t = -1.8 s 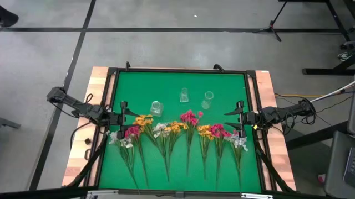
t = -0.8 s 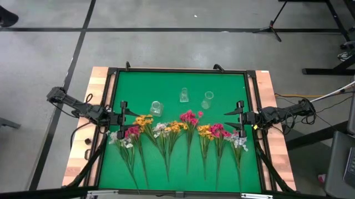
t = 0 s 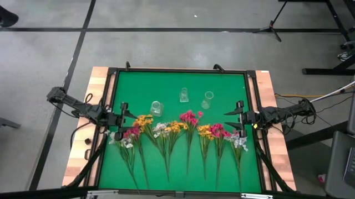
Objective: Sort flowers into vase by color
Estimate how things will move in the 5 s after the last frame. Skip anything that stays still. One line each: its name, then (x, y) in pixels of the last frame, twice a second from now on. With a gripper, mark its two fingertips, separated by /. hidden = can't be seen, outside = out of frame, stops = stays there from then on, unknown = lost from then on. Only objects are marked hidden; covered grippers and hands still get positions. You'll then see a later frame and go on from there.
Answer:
robot's left gripper: (139, 121)/(137, 129) (132, 133)/(128, 141) (128, 134)/(123, 141) (133, 109)/(130, 117) (145, 113)/(143, 119) (156, 132)/(155, 137) (154, 143)/(157, 144) (147, 156)/(152, 155) (149, 144)/(152, 149) (150, 146)/(147, 155) (152, 153)/(148, 160)
robot's right gripper: (225, 124)/(224, 116) (228, 121)/(227, 114) (228, 121)/(226, 114) (228, 118)/(226, 111) (227, 114)/(226, 108) (227, 115)/(226, 108) (226, 116)/(225, 109) stops

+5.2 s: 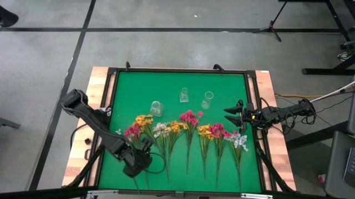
pink flower bunch: (136, 142) (136, 142) (136, 142) (136, 142) (134, 143) (135, 142) (141, 134) (154, 112) (166, 105) (171, 98) (171, 94)
robot's left gripper: (150, 156)/(146, 163) (147, 155)/(141, 160) (145, 152)/(139, 156) (144, 152)/(141, 155) (147, 151)/(146, 151) (151, 146)/(151, 146) (159, 137)/(159, 138) (165, 122)/(165, 122) (181, 118)/(181, 118) (184, 112)/(184, 112) (184, 108)/(184, 108)
robot's right gripper: (224, 117)/(224, 111) (224, 116)/(224, 110) (224, 116)/(224, 110) (224, 116)/(224, 110) (224, 116)/(224, 110) (225, 116)/(224, 110) (226, 114)/(226, 108) (231, 109)/(229, 105) (221, 109)/(220, 105) (197, 118)/(199, 110) (188, 117)/(192, 110)

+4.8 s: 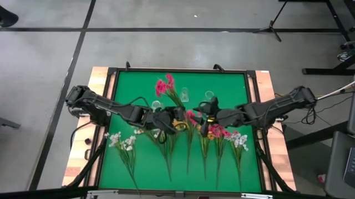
pink flower bunch: (171, 95) (171, 94) (171, 93) (171, 93) (171, 94) (171, 94) (170, 95) (170, 97) (169, 98) (171, 89) (171, 75)
robot's left gripper: (184, 108)/(184, 108) (184, 108)/(184, 108) (184, 107)/(184, 107) (185, 108)/(184, 108) (185, 108)/(184, 108) (185, 109)/(184, 109) (184, 109)/(184, 109) (186, 111)/(184, 111) (186, 110)/(184, 111) (185, 111)/(183, 113) (184, 114)/(185, 118)
robot's right gripper: (190, 117)/(193, 110) (188, 117)/(191, 109) (185, 117)/(190, 107) (184, 115)/(188, 106) (183, 114)/(188, 105) (184, 114)/(187, 109) (185, 113)/(185, 112) (185, 114)/(185, 114) (185, 113)/(185, 113) (186, 106)/(186, 106) (181, 90)/(181, 90)

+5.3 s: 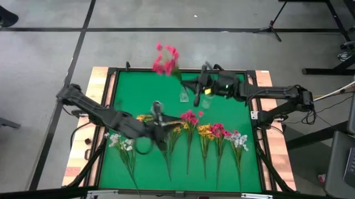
pink flower bunch: (171, 66) (196, 50) (188, 52) (187, 52) (184, 55) (182, 57) (181, 60) (181, 65) (177, 66) stops
robot's left gripper: (179, 119)/(180, 122) (153, 105)/(154, 108) (154, 99)/(154, 102) stops
robot's right gripper: (181, 81)/(181, 81) (193, 68)/(193, 68) (188, 71)/(188, 71) (188, 72)/(188, 72) (187, 73)/(187, 73) (185, 75)/(185, 75) (185, 77)/(185, 76) (185, 78)/(185, 75) (187, 76)/(188, 72) (198, 80)/(199, 76) (200, 111)/(201, 108)

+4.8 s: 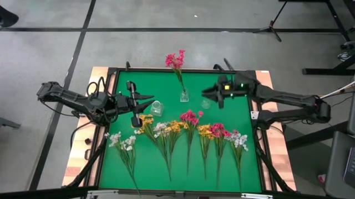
pink flower bunch: (190, 130) (190, 130) (190, 130) (190, 130) (190, 130) (190, 130) (190, 130) (190, 130) (187, 130) (183, 127) (184, 116)
robot's right gripper: (201, 97)/(202, 94) (199, 127)/(200, 125) (189, 141)/(191, 138) (189, 143)/(193, 141) (190, 149)/(193, 147) (189, 153)/(197, 148) (185, 146)/(194, 143) (185, 145)/(194, 143) (190, 144)/(192, 143) (190, 143)/(190, 143) (193, 132)/(193, 131)

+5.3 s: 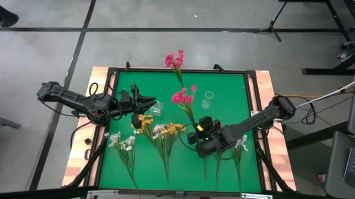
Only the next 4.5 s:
pink flower bunch: (187, 107) (172, 102) (165, 107) (161, 111) (158, 108) (156, 105) (155, 101) (153, 100) (152, 98) (153, 93)
robot's left gripper: (156, 99)/(157, 102) (165, 116)/(165, 119) (168, 116)/(167, 119) (169, 111)/(168, 114) (169, 116)/(166, 123) (170, 116)/(167, 124) (171, 116)/(168, 124) (172, 117)/(169, 125) (171, 117)/(171, 119) (171, 113)/(171, 113)
robot's right gripper: (194, 125)/(194, 125) (181, 119)/(182, 119) (177, 123)/(177, 123) (175, 126)/(175, 125) (172, 123)/(172, 122) (168, 120)/(169, 119) (166, 118)/(166, 117) (164, 118)/(164, 117) (164, 117)/(164, 116) (164, 118)/(166, 113)

